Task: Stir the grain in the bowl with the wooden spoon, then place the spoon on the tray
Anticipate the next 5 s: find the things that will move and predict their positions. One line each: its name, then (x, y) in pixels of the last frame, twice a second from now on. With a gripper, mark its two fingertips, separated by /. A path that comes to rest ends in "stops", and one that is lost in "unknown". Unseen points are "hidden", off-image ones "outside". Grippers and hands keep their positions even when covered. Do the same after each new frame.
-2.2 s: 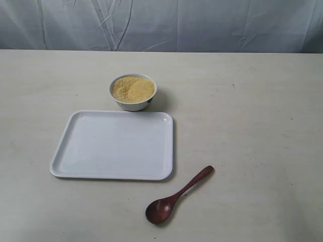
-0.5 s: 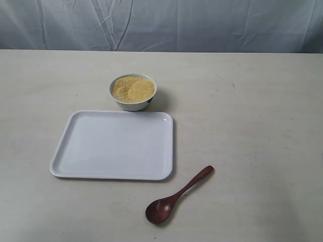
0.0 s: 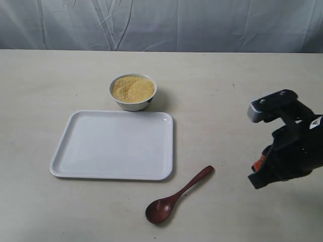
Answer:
dark red wooden spoon: (178, 196) (178, 196) (178, 196) (178, 196) (178, 196) (162, 134) (148, 74) (152, 83) (147, 86) stops
robot's right gripper: (258, 166)/(258, 166) (210, 158)/(210, 158) (197, 172)/(188, 153) (198, 188)/(187, 169) (197, 189)/(187, 171) (192, 166)/(189, 159) (165, 76)/(164, 69) (165, 83)/(164, 77) (145, 60)/(152, 46) (149, 74)/(163, 74) (171, 86)/(185, 93)

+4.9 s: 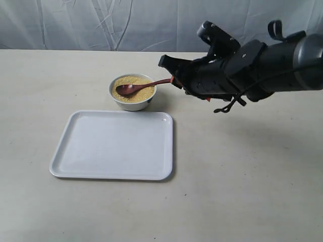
dark red wooden spoon: (147, 86) (147, 86) (147, 86) (147, 86) (147, 86) (147, 86) (147, 66) (146, 41) (151, 49) (147, 65) (143, 65)
robot's right gripper: (171, 78)/(185, 85) (155, 94)/(168, 102) (141, 73)/(153, 86) (171, 75)/(175, 90) (160, 70)/(166, 89) (168, 73)/(172, 91) (168, 75)/(169, 78) (164, 26)/(166, 28) (155, 35)/(158, 36) (149, 50)/(152, 50) (140, 41)/(142, 41)

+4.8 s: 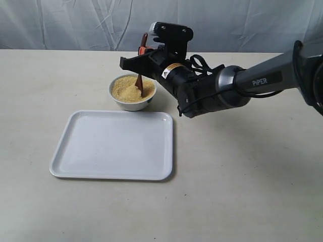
dark red wooden spoon: (141, 68) (146, 61) (142, 66) (144, 68) (140, 70) (139, 55) (138, 67) (144, 64) (143, 64) (137, 65) (134, 65)
robot's right gripper: (142, 50)/(145, 50) (147, 42)/(150, 42) (144, 46)/(146, 46) (147, 47)/(150, 48) (142, 52)/(145, 52) (142, 36)/(144, 36) (140, 50)/(143, 50) (149, 29)/(151, 30) (145, 46)/(148, 46) (132, 31)/(135, 31) (128, 51)/(130, 51)

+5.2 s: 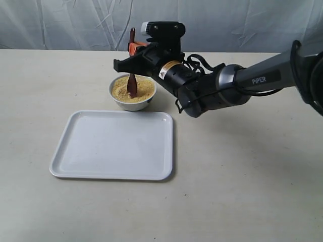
dark red wooden spoon: (132, 65) (145, 56) (137, 64) (140, 56) (149, 73) (142, 116) (131, 145) (124, 137) (122, 133) stops
robot's right gripper: (131, 44)/(134, 44) (145, 45)/(148, 45) (136, 45)/(139, 45) (136, 22)/(139, 21) (133, 38)/(136, 37) (107, 125)/(108, 122) (105, 142)/(107, 139) (93, 141)/(96, 132) (97, 103)/(102, 99) (207, 78)/(207, 78) (321, 70)/(322, 70)

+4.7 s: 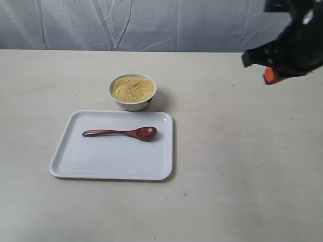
robot's right gripper: (262, 73)/(262, 73) outside outside outside outside outside outside outside stops

